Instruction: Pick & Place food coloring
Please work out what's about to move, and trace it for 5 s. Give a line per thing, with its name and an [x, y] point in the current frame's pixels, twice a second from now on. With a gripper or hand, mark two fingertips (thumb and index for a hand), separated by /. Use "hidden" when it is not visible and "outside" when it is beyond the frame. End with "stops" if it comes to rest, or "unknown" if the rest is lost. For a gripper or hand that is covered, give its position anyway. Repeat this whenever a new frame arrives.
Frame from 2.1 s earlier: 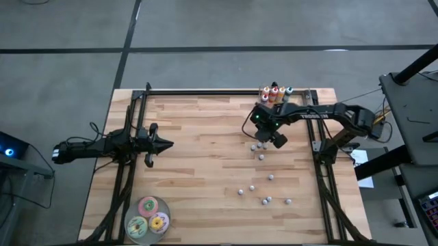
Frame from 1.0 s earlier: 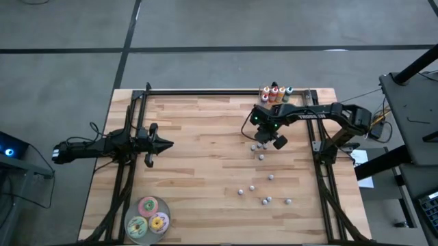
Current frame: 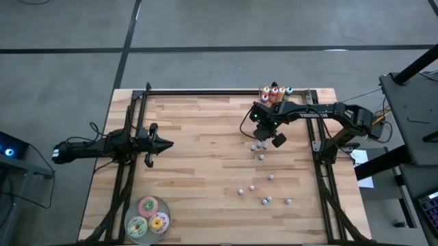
right gripper: [261, 141]/[266, 138] [261, 132]/[266, 129] [261, 123]/[266, 120] [265, 113]/[270, 111] [271, 107]/[276, 105] [276, 105]/[281, 104] [275, 106]/[280, 105] [276, 105]/[281, 106] [278, 105]/[282, 106] [280, 104]/[284, 107] [283, 105]/[286, 109]
hand on the right: outside outside outside outside [301, 245]/[311, 244] [309, 245]/[320, 243] [309, 245]/[320, 243] [310, 245]/[320, 242] [311, 245]/[321, 242] [313, 245]/[322, 242] [315, 245]/[325, 242]

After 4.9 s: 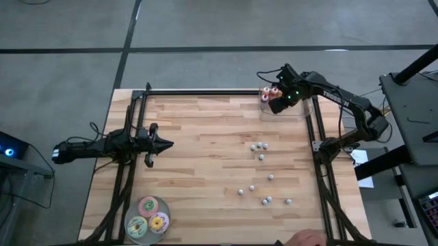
blue water bottle: hidden hidden hidden hidden hidden hidden [25, 207] [40, 134] [32, 84] [18, 66] [15, 49]
hand on the left: outside outside outside outside outside outside [14, 184]/[19, 188] [39, 114]/[45, 121] [34, 65]/[41, 74] [18, 45]/[26, 54] [15, 31]/[23, 39]
hand on the right: [315, 245]/[325, 243] [314, 245]/[325, 241] [315, 245]/[323, 237] [317, 244]/[319, 232] [316, 244]/[315, 231] [316, 244]/[315, 232] [317, 244]/[315, 232] [317, 244]/[315, 232] [315, 245]/[321, 236] [318, 245]/[328, 244] outside

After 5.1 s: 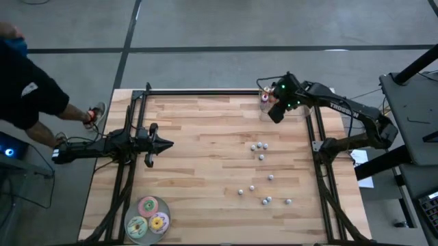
right gripper: [276, 107]/[282, 112] [273, 124]/[279, 127] [269, 139]/[276, 140] [264, 144]/[271, 146] [264, 144]/[271, 146] [264, 145]/[271, 146] [264, 146]/[270, 146] [263, 146]/[268, 146] [263, 146]/[268, 146] [264, 144]/[269, 145] [265, 133]/[270, 134]

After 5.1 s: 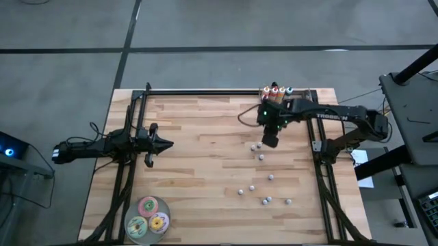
right gripper: [266, 130]/[270, 131] [272, 111]/[276, 113] [276, 103]/[281, 107] [276, 101]/[279, 105] [274, 102]/[276, 106] [275, 102]/[278, 106] stops
hand on the right: outside outside [305, 245]/[314, 245] [307, 245]/[317, 243] [300, 245]/[309, 241] [305, 245]/[312, 240] [312, 245]/[312, 240] [313, 245]/[312, 240] [313, 243]/[311, 238] [313, 238]/[309, 232] [316, 235]/[312, 230]

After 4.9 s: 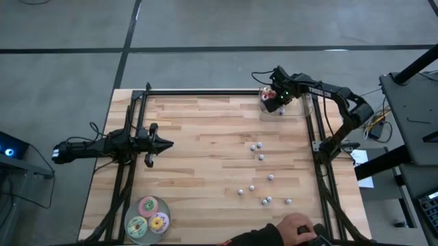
hand on the right: [315, 235]/[312, 230] [317, 235]/[313, 229] [318, 235]/[315, 229] [320, 234]/[315, 229] [320, 234]/[316, 229] [322, 234]/[318, 229] [322, 234]/[318, 229] [322, 234]/[318, 229] [326, 240]/[322, 233] [329, 243]/[324, 236] outside

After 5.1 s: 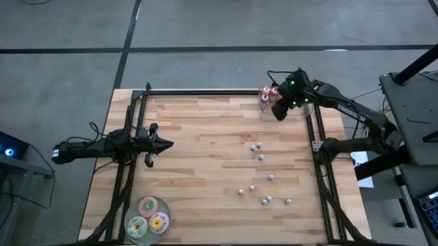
right gripper: [279, 107]/[285, 111] [268, 114]/[266, 120] [264, 126]/[266, 133] [262, 131]/[267, 132] [261, 130]/[267, 132] [261, 129]/[267, 133] [262, 134]/[269, 136] [260, 140]/[267, 139] [258, 145]/[266, 143] [258, 147]/[265, 145] [256, 148]/[264, 146]

